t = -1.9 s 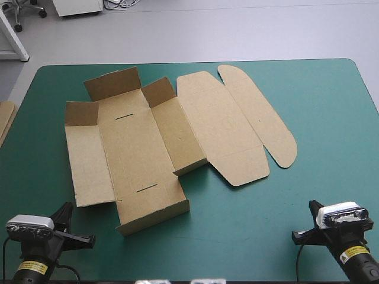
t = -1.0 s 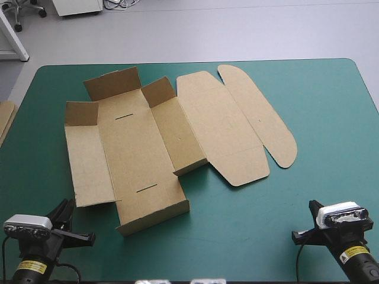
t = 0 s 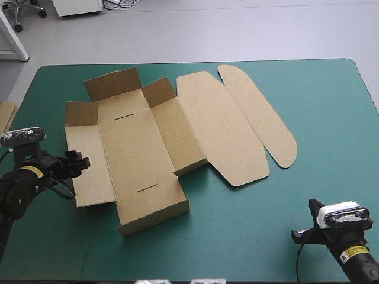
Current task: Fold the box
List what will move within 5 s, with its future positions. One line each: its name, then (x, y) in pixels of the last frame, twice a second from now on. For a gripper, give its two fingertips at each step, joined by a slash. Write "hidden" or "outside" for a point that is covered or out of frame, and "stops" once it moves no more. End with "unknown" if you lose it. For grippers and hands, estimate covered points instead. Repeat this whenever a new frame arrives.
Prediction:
brown cardboard box: (172, 143) (172, 143) (172, 143) (175, 141) (187, 142) (199, 144) (211, 153) (208, 178) (217, 179) (224, 184) (224, 185)
left gripper: (72, 153)/(78, 170) (64, 167)/(75, 167) (76, 192)/(84, 184) (101, 190)/(106, 187) (107, 171)/(112, 170) (113, 152)/(117, 153) (124, 131)/(127, 133) (144, 114)/(146, 118) (170, 105)/(170, 109) (181, 116)/(181, 121) (181, 122)/(181, 127)
right gripper: (310, 201)/(314, 199) (307, 201)/(311, 200) (301, 203)/(305, 202) (301, 203)/(305, 202) (301, 203)/(305, 202) (301, 203)/(305, 202) (302, 203)/(306, 202) (303, 203)/(307, 201) (311, 199)/(315, 197) (324, 187)/(328, 185) (320, 144)/(324, 142)

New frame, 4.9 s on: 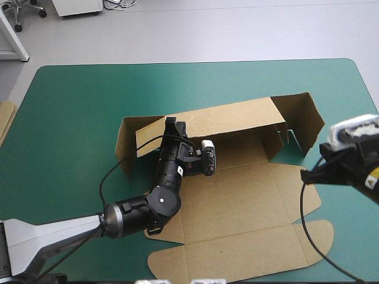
brown cardboard box: (224, 185) (224, 185) (225, 185) (224, 186) (223, 186) (223, 186) (224, 186) (224, 186) (222, 186) (219, 186) (216, 187)
left gripper: (181, 122)/(181, 127) (181, 122)/(181, 127) (181, 122)/(181, 127) (181, 122)/(181, 127) (181, 122)/(180, 127) (179, 122)/(179, 126) (178, 121)/(178, 126) (178, 121)/(178, 126) (176, 121)/(176, 126) stops
right gripper: (321, 146)/(326, 144) (311, 126)/(315, 124) (300, 106)/(304, 105) (295, 103)/(298, 102) (290, 118)/(293, 115) (284, 129)/(286, 126) (277, 138)/(278, 134) (270, 141)/(271, 136) (259, 144)/(260, 139) stops

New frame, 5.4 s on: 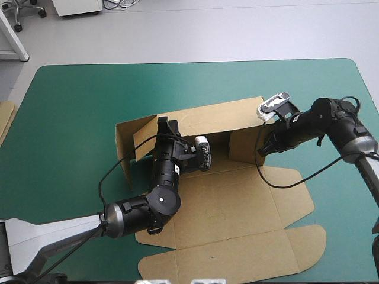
brown cardboard box: (216, 188) (225, 193) stops
left gripper: (174, 121)/(174, 125) (178, 122)/(178, 127) (179, 122)/(179, 127) (179, 122)/(179, 127) (180, 122)/(180, 127) (181, 121)/(180, 128) (178, 117)/(179, 132) (183, 130)/(184, 146) (118, 95)/(147, 119) (73, 101)/(85, 113) (55, 109)/(57, 114)
right gripper: (258, 144)/(259, 140) (268, 146)/(268, 141) (271, 154)/(272, 150) (263, 154)/(264, 150) (256, 148)/(261, 143) (255, 144)/(265, 137) (259, 141)/(264, 137) (259, 141)/(264, 137) (259, 141)/(263, 137) (256, 142)/(260, 138) (263, 137)/(268, 134)

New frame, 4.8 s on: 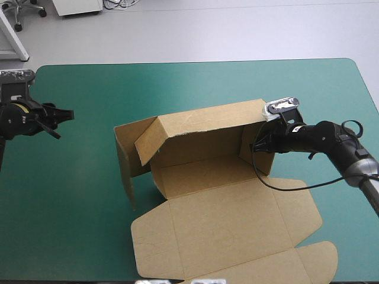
brown cardboard box: (221, 196) (229, 189) (225, 185) (221, 181) (222, 176) (222, 169) (222, 167) (223, 170) (224, 174) (225, 150) (233, 132)
left gripper: (50, 105)/(52, 111) (60, 114)/(62, 118) (64, 117)/(65, 121) (64, 117)/(65, 121) (64, 116)/(65, 120) (64, 115)/(65, 119) (64, 116)/(65, 120) (64, 118)/(65, 122) (63, 120)/(64, 123) (56, 118)/(57, 122) (61, 119)/(63, 122)
right gripper: (255, 143)/(259, 139) (273, 130)/(278, 128) (268, 123)/(274, 121) (256, 115)/(262, 114) (254, 110)/(263, 108) (257, 108)/(269, 105) (253, 112)/(264, 110) (251, 114)/(260, 112) (253, 114)/(259, 111) (267, 90)/(273, 87) (288, 70)/(295, 67)

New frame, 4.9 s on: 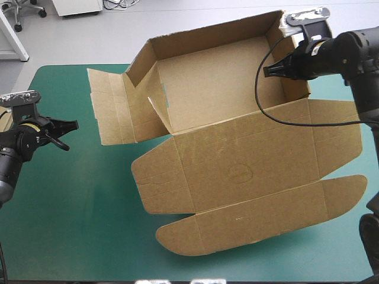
brown cardboard box: (234, 133) (232, 130) (237, 143) (238, 156) (237, 156) (238, 156) (236, 155) (226, 154) (215, 167) (203, 179) (199, 184)
left gripper: (50, 119)/(52, 122) (92, 118)/(93, 121) (121, 111)/(122, 114) (141, 105)/(142, 107) (156, 93)/(156, 97) (164, 92)/(165, 96) (173, 90)/(173, 95) (176, 90)/(177, 95) (163, 104)/(167, 107) (151, 117)/(157, 118) (141, 114)/(152, 114)
right gripper: (284, 72)/(291, 69) (297, 67)/(305, 63) (296, 78)/(303, 75) (286, 92)/(293, 89) (277, 92)/(284, 89) (277, 91)/(284, 89) (277, 91)/(284, 89) (271, 93)/(278, 92) (257, 106)/(263, 104) (242, 118)/(248, 117) (237, 116)/(247, 114)

